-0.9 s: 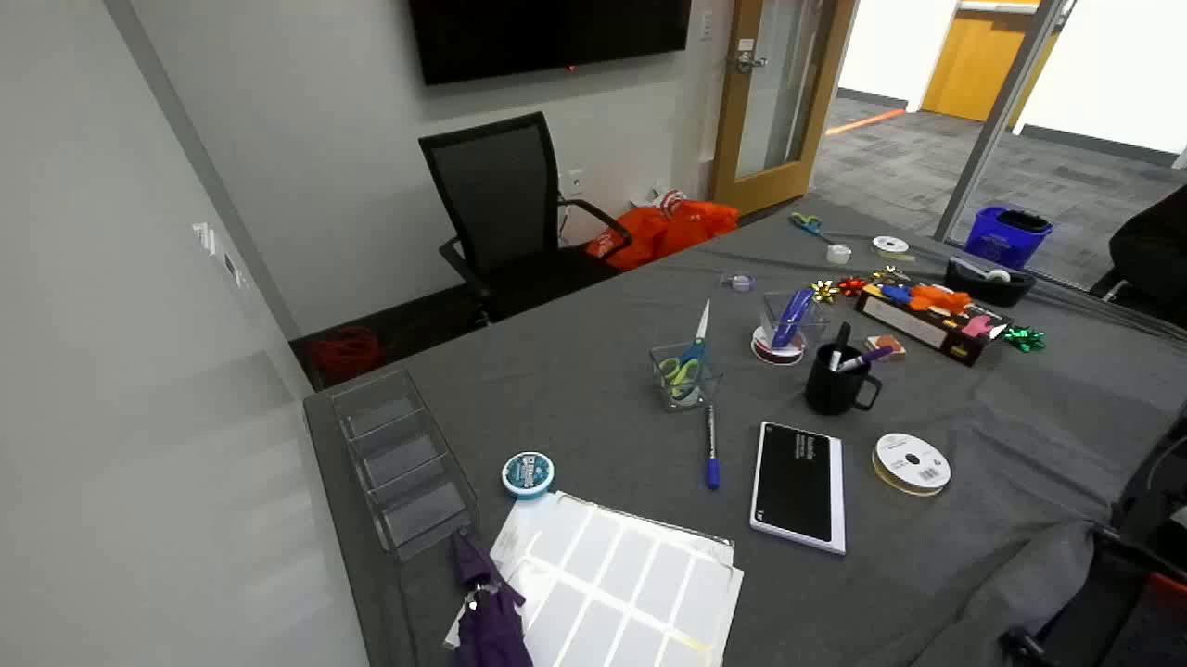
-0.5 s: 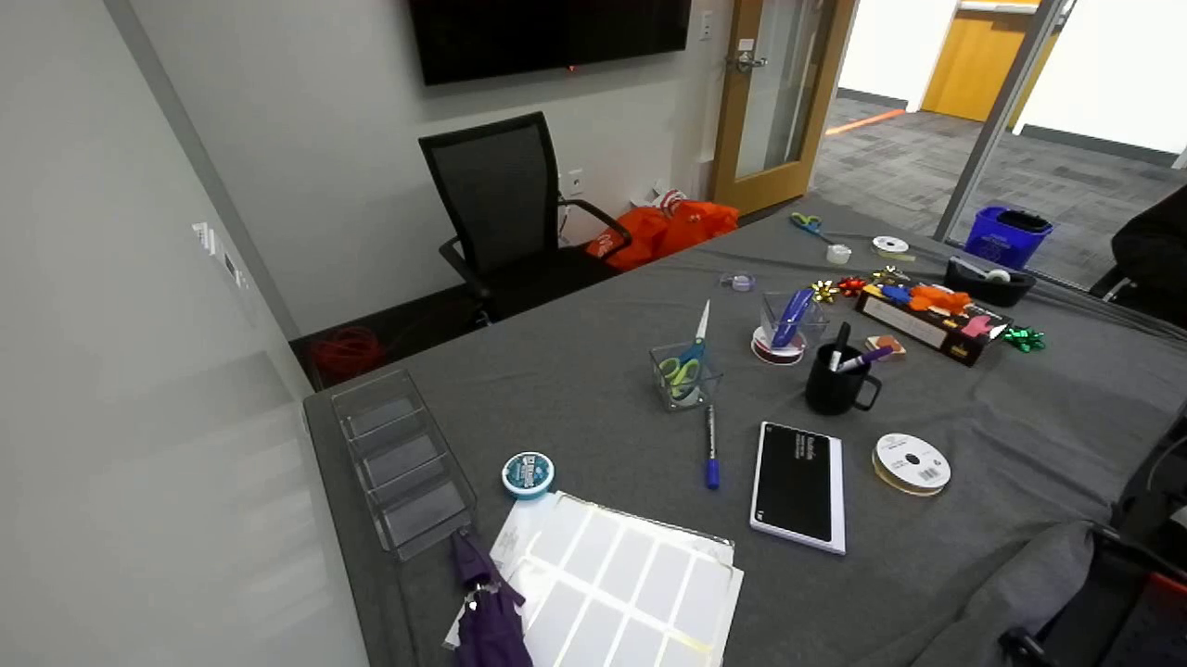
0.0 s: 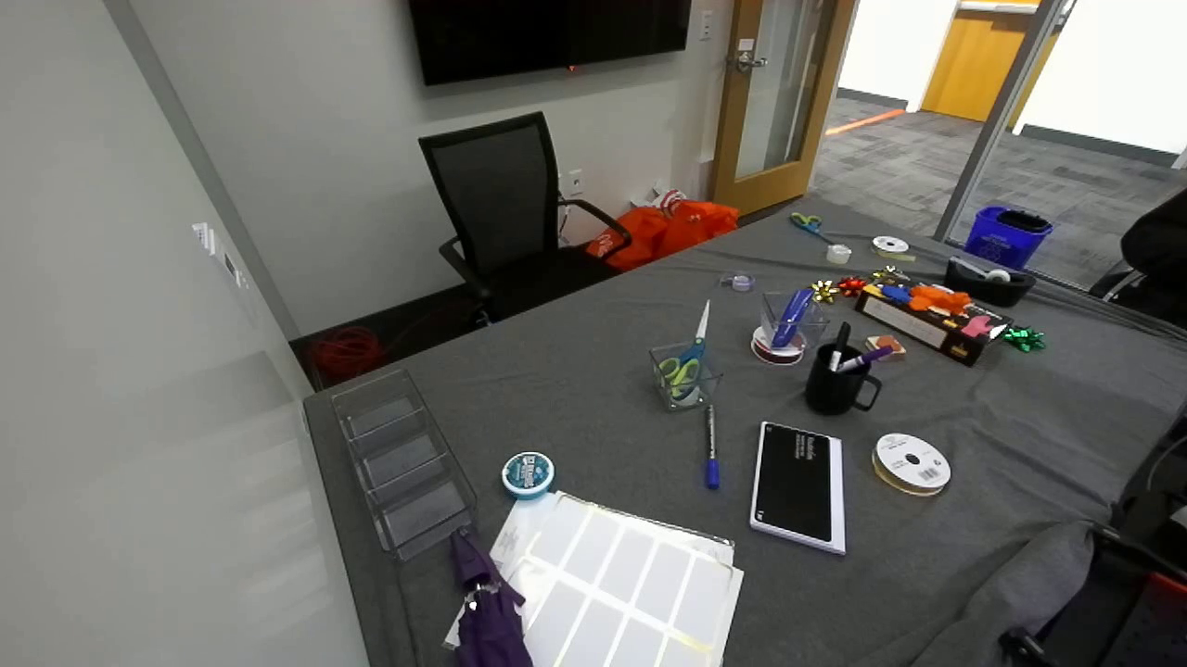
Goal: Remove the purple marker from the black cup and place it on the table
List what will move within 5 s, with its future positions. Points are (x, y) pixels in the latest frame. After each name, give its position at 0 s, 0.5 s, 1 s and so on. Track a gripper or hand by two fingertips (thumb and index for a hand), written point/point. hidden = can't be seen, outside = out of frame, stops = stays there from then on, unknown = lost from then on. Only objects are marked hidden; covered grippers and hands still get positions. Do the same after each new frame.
human hand: outside (1172, 264)/(1165, 286) (1150, 276)/(1159, 306) (1150, 272)/(1162, 300) (1172, 159)/(1178, 180) (1170, 192)/(1176, 212) (1167, 225)/(1174, 244) (1163, 244)/(1175, 263) (1165, 256)/(1178, 274) (1170, 255)/(1180, 274) (1174, 246)/(1181, 264)
gripper: outside (1150, 239)/(1115, 228) (1017, 227)/(972, 215) (968, 234)/(915, 225) (966, 235)/(912, 227) (938, 253)/(887, 247) (927, 302)/(877, 301) (914, 327)/(868, 328) (897, 342)/(856, 344) (890, 352)/(861, 355) (877, 357)/(869, 357)

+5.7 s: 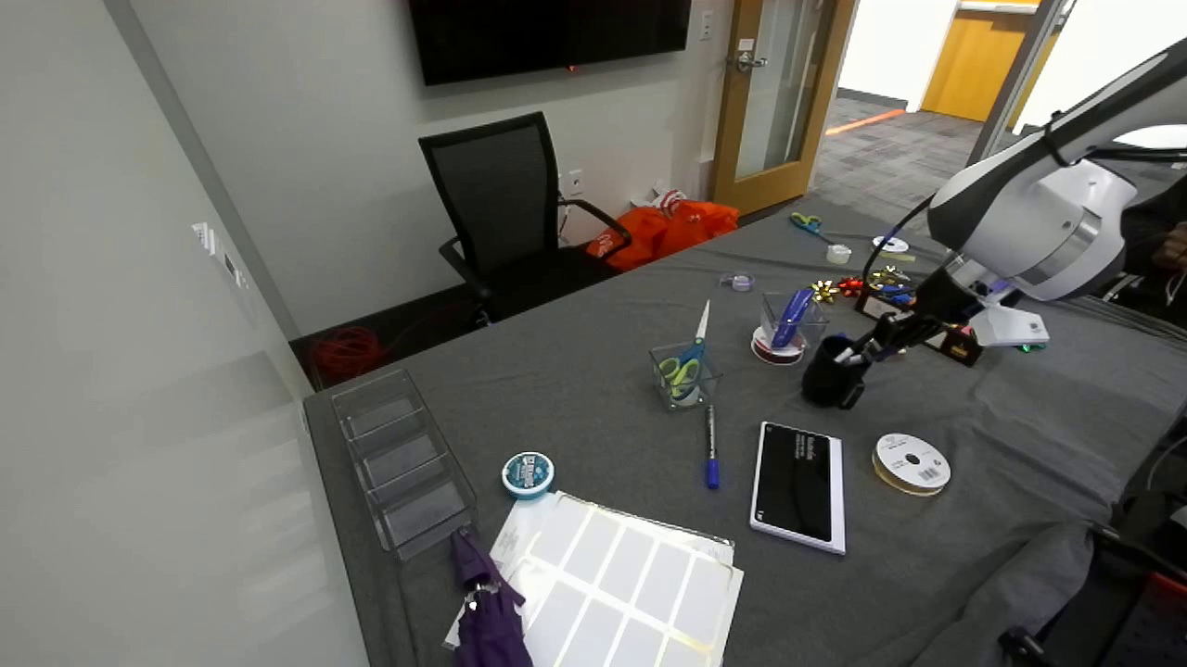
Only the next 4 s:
purple marker: (853, 361) (856, 356) (869, 349) (896, 337) (909, 328) (922, 320) (930, 322) (926, 353) (922, 385)
gripper: (877, 357)/(871, 358) (883, 352)/(876, 352) (889, 346)/(883, 346) (944, 323)/(938, 323) (1000, 285)/(995, 285) (976, 295)/(968, 296) (956, 303)/(940, 306) (968, 307)/(932, 315) (1007, 351)/(966, 369)

